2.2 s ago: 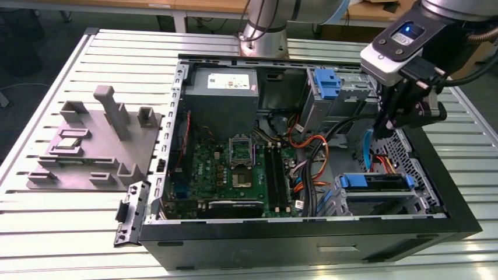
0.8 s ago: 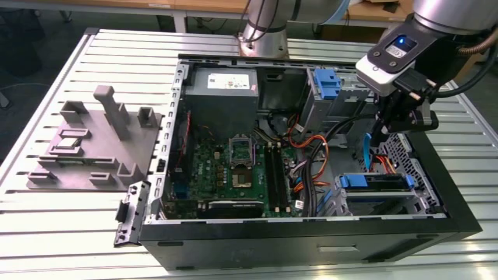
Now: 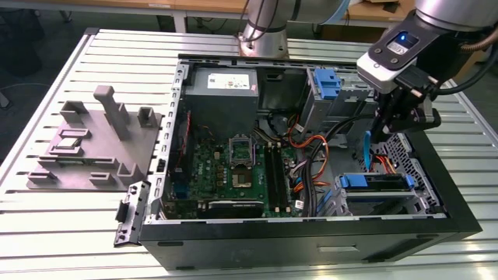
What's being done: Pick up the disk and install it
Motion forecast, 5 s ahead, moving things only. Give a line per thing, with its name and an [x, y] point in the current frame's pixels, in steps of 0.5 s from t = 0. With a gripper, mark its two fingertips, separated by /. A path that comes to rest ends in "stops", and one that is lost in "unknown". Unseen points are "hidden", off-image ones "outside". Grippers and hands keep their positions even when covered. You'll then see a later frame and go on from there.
gripper: [382, 139]/[379, 133] [383, 136]/[380, 130] [384, 135]/[380, 128] [383, 134]/[380, 127] [382, 131]/[379, 125] [382, 129]/[379, 123] [383, 129]/[380, 123] [385, 133]/[381, 127] [385, 136]/[382, 130] [387, 140]/[383, 134] [387, 144]/[383, 138]

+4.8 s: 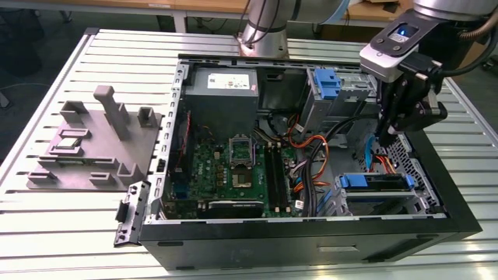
gripper: [387, 143]/[384, 137] [385, 146]/[382, 140] [384, 146]/[382, 144] [383, 147]/[382, 144] [382, 148]/[381, 145] [382, 149]/[380, 146] [383, 150]/[381, 147] [384, 152]/[382, 149] [383, 154]/[381, 151] [381, 156]/[380, 153] [382, 160]/[380, 157]

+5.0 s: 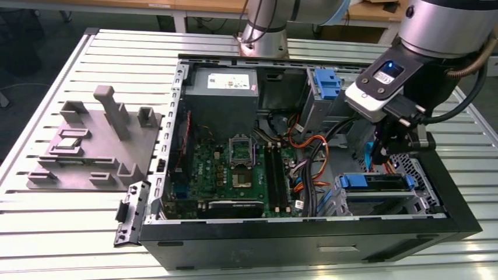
gripper: [382, 160]/[380, 157] [382, 161]/[380, 158] [383, 166]/[381, 162] [383, 168]/[381, 164] [383, 169]/[382, 166] [383, 169]/[381, 166] [382, 169]/[381, 166] [384, 172]/[382, 169] stops

